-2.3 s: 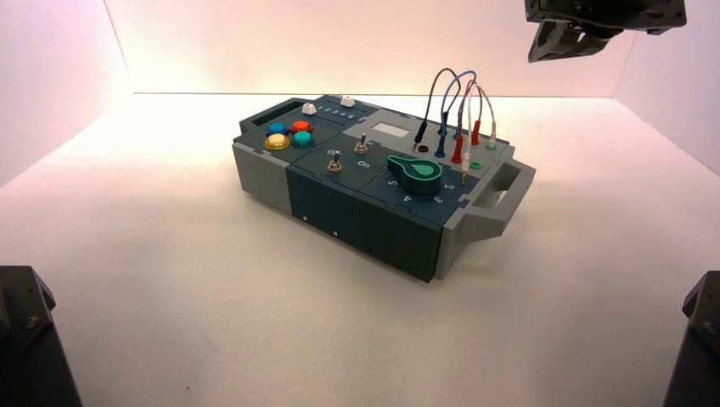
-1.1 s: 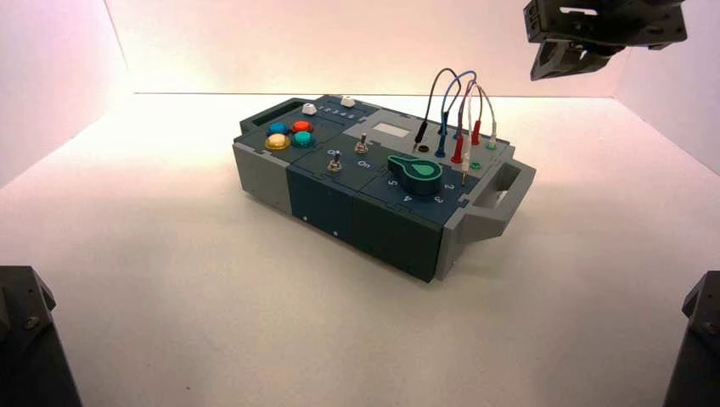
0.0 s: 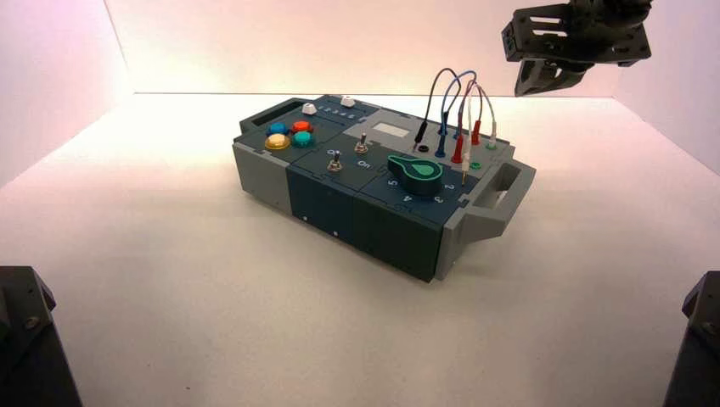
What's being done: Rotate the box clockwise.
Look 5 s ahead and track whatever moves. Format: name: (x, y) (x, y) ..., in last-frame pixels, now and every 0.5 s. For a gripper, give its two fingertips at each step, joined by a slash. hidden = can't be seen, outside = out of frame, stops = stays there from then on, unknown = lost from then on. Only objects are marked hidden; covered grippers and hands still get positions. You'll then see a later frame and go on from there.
robot's left gripper: outside (184, 18)/(184, 18) (226, 33)/(226, 33) (232, 34)/(232, 34) (233, 34)/(233, 34) (233, 32)/(233, 32) (231, 55)/(231, 55) (264, 89)/(264, 89) (260, 83)/(260, 83) (260, 103)/(260, 103) (268, 113)/(268, 113)
robot's right gripper: (525, 89)/(525, 89) (519, 104)/(520, 104) (517, 100)/(517, 100) (513, 119)/(513, 119) (510, 127)/(510, 127) (509, 130)/(509, 130) (507, 125)/(507, 125) stops

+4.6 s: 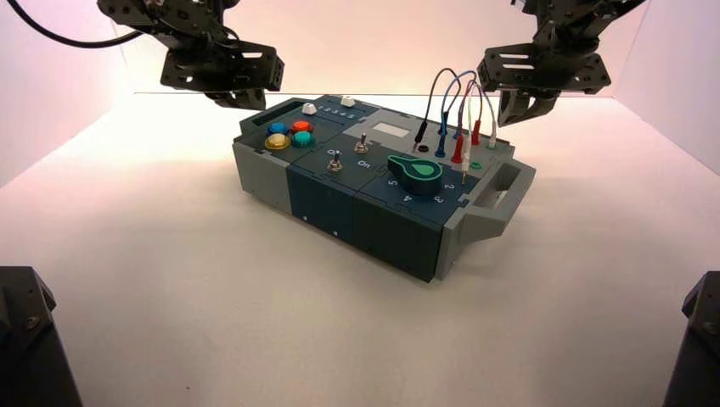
robot's right gripper: (505, 120)/(505, 120) (505, 122)/(505, 122) (505, 124)/(506, 124) (497, 128)/(498, 128) (490, 130)/(490, 130) (474, 122)/(474, 122) (473, 119)/(473, 119) (487, 126)/(487, 126) (492, 141)/(492, 141) (491, 143)/(491, 143) (464, 138)/(464, 138)

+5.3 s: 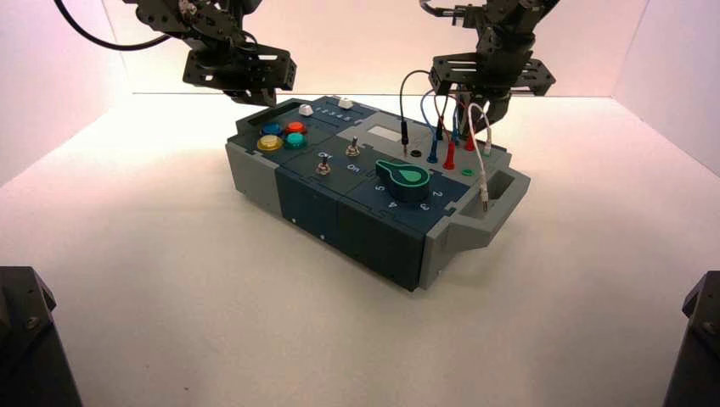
grey and blue control box: (371, 184) (372, 184) (372, 184) (370, 186) (366, 189) (363, 191) stops
robot's left gripper: (272, 101)/(272, 101) (272, 100)/(273, 100) (274, 92)/(274, 92) (274, 92)/(274, 92) (274, 92)/(274, 92) (273, 92)/(273, 92) (271, 90)/(272, 90) (275, 81)/(275, 81) (272, 99)/(273, 99) (279, 111)/(279, 111) (293, 109)/(293, 109)
robot's right gripper: (460, 138)/(460, 138) (464, 139)/(464, 139) (488, 140)/(488, 140) (492, 146)/(492, 146) (462, 144)/(463, 144) (457, 146)/(457, 146) stops

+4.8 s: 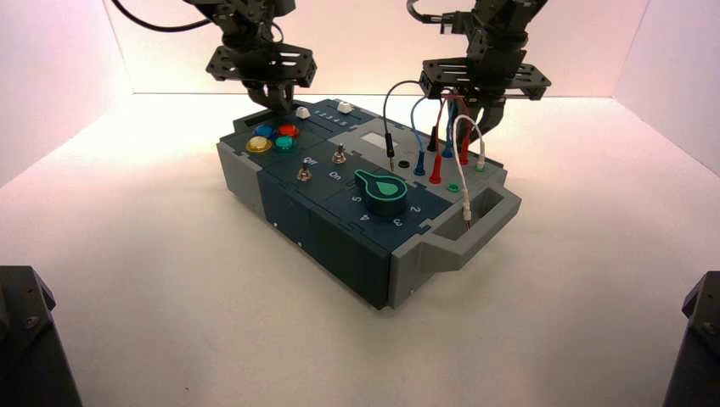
grey and blue control box: (360, 193) (358, 186) (361, 177) (369, 171) (379, 167) stops
robot's left gripper: (288, 111)/(288, 111) (300, 102)/(300, 102) (327, 91)/(327, 91) (342, 85)/(342, 85) (379, 83)/(379, 83) (381, 78)/(382, 78) (392, 71)/(392, 71) (380, 12)/(380, 12) outside outside outside
robot's right gripper: (455, 147)/(455, 147) (456, 149)/(456, 149) (458, 150)/(458, 150) (457, 150)/(457, 150) (458, 150)/(458, 150) (459, 151)/(459, 151) (481, 146)/(481, 146) (491, 107)/(492, 107) (502, 60)/(503, 60) (510, 48)/(510, 48) (515, 46)/(515, 46)

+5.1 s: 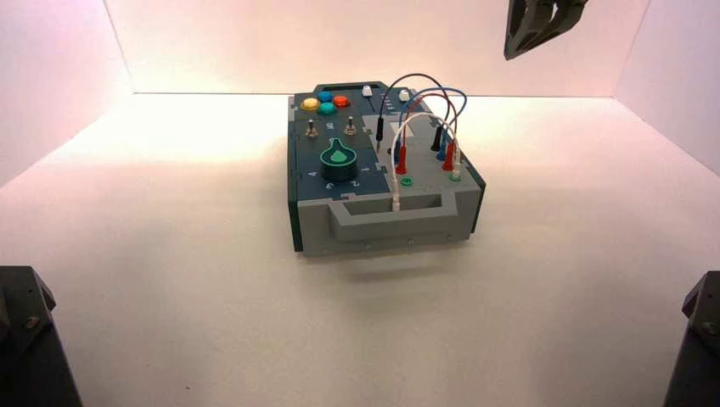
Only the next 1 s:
robot's right gripper: (515, 48)/(515, 48) (505, 54)/(505, 54) (496, 54)/(497, 55)

